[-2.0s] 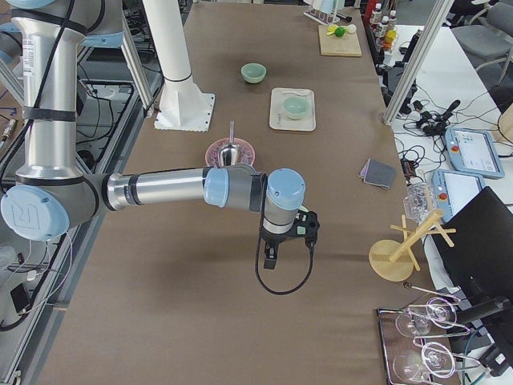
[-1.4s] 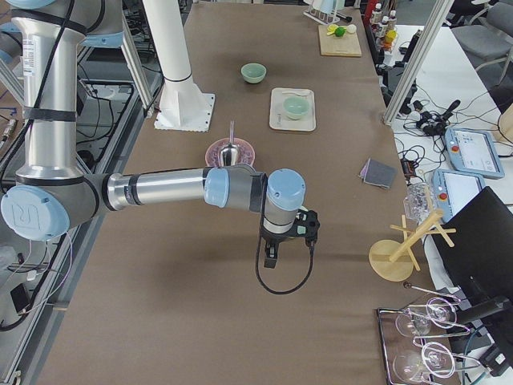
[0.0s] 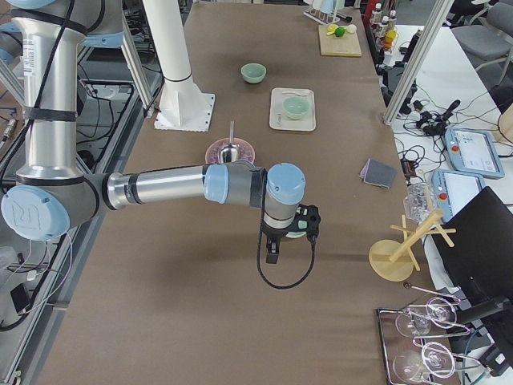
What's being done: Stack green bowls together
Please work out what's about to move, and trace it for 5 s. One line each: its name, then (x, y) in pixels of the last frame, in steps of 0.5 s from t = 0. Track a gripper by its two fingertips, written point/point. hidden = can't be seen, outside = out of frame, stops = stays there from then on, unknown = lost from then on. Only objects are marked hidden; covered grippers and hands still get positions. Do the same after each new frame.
robot's left gripper: outside/(282, 3) outside/(283, 3) outside/(283, 3) outside/(282, 3) outside/(283, 2) outside/(289, 2) (293, 9)/(294, 15) (286, 24)/(287, 30) (268, 44)/(270, 52) (257, 56)/(258, 65) (252, 63)/(252, 71)
robot's right gripper: (272, 229)/(271, 258) (275, 225)/(274, 253) (279, 220)/(278, 248) (281, 219)/(280, 247) stops

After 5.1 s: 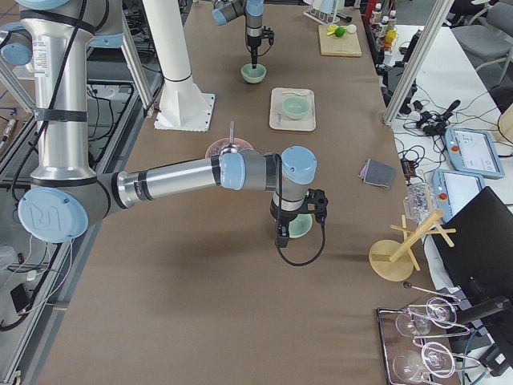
green bowl: (253, 73) (254, 73) (255, 72) (262, 66) (273, 59) (280, 63) (286, 67) (288, 67) (290, 71) (297, 80) (303, 89)
green bowl: (293, 221) (293, 221) (293, 221) (293, 221) (293, 221) (293, 221) (293, 221) (291, 220) (292, 214) (300, 201) (308, 189)
robot's left gripper: (251, 63)/(252, 71) (251, 65)/(251, 72) (251, 68)/(251, 70) (258, 57)/(258, 57) (272, 56)/(272, 56) (279, 58)/(279, 58) (282, 61)/(282, 61) (283, 61)/(283, 61) (283, 61)/(283, 61) (289, 69)/(289, 69) (297, 82)/(297, 82)
robot's right gripper: (278, 217)/(279, 243) (280, 215)/(280, 241) (281, 214)/(281, 240) (286, 212)/(287, 238) (302, 214)/(305, 239) (307, 223)/(311, 246) (297, 224)/(301, 245) (293, 232)/(295, 241) (291, 229)/(291, 230) (305, 209)/(305, 210) (310, 203)/(310, 204)

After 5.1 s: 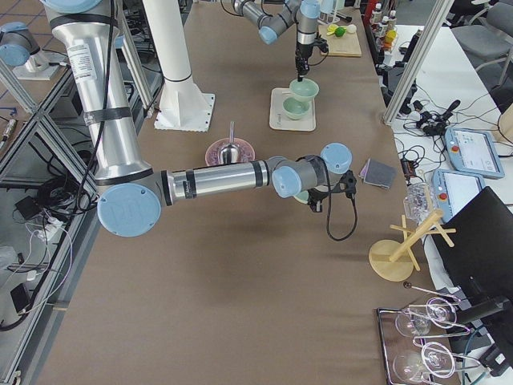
green bowl: (304, 90) (299, 96) (297, 99) stops
robot's left gripper: (297, 83)/(297, 84) (292, 90)/(292, 90) (291, 92)/(291, 93) (291, 94)/(292, 94) stops

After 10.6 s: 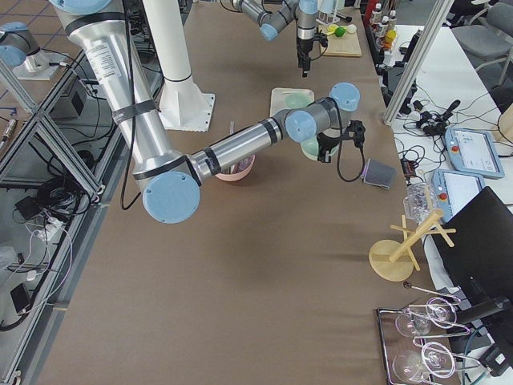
green bowl: (319, 144) (312, 128) (304, 111) (297, 94) (296, 95) (297, 98) stops
robot's left gripper: (298, 73)/(302, 81) (302, 54)/(303, 63) (301, 49)/(302, 58) (301, 49)/(302, 57) (301, 49)/(302, 58) (301, 49)/(302, 58) (301, 50)/(302, 58) (301, 50)/(302, 58) (301, 50)/(302, 58) (301, 49)/(303, 58) (302, 44)/(303, 52)
robot's right gripper: (320, 161)/(320, 162) (302, 121)/(302, 122) (292, 104)/(292, 104) (292, 101)/(292, 101) (295, 106)/(295, 107) (293, 109)/(293, 110) (294, 109)/(294, 110) (296, 111)/(296, 112) (297, 112)/(297, 113) (300, 103)/(299, 115) (302, 101)/(299, 116)

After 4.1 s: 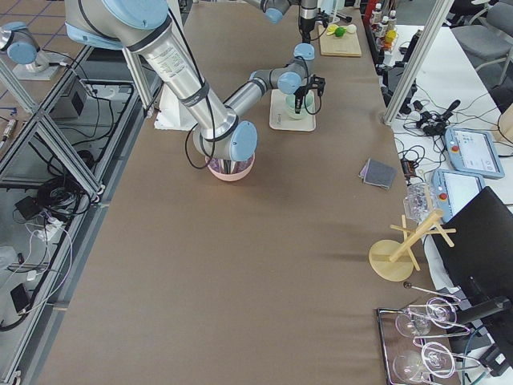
robot's left gripper: (301, 50)/(302, 58) (301, 49)/(303, 57) (302, 41)/(304, 49) (304, 14)/(304, 22) outside/(300, 1) outside outside/(296, 1) stops
robot's right gripper: (297, 111)/(297, 113) (301, 102)/(300, 115) (301, 104)/(299, 119) (300, 145)/(303, 161) (289, 201)/(294, 224) (274, 244)/(275, 271) (276, 248)/(276, 276) (277, 246)/(277, 274) (277, 244)/(277, 272) stops

